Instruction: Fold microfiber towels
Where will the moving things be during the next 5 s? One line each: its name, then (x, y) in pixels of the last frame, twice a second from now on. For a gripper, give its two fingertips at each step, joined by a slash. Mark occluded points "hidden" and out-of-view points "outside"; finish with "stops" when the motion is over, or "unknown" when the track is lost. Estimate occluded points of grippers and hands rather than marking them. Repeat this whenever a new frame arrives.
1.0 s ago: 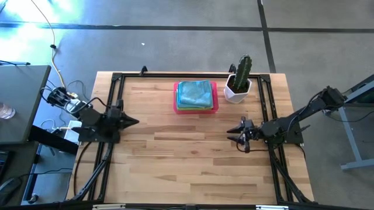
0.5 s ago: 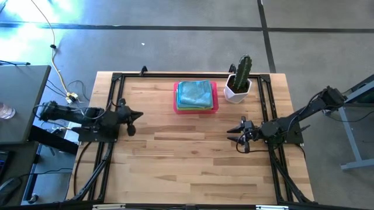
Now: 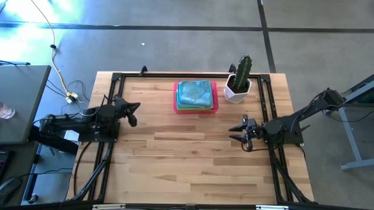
robot's left gripper: (141, 105)/(141, 105) (136, 98)/(136, 98) (133, 94)/(133, 94) (129, 91)/(129, 91) stops
robot's right gripper: (229, 136)/(228, 131) (232, 126)/(232, 121) (234, 114)/(235, 109) (235, 109)/(237, 105) stops

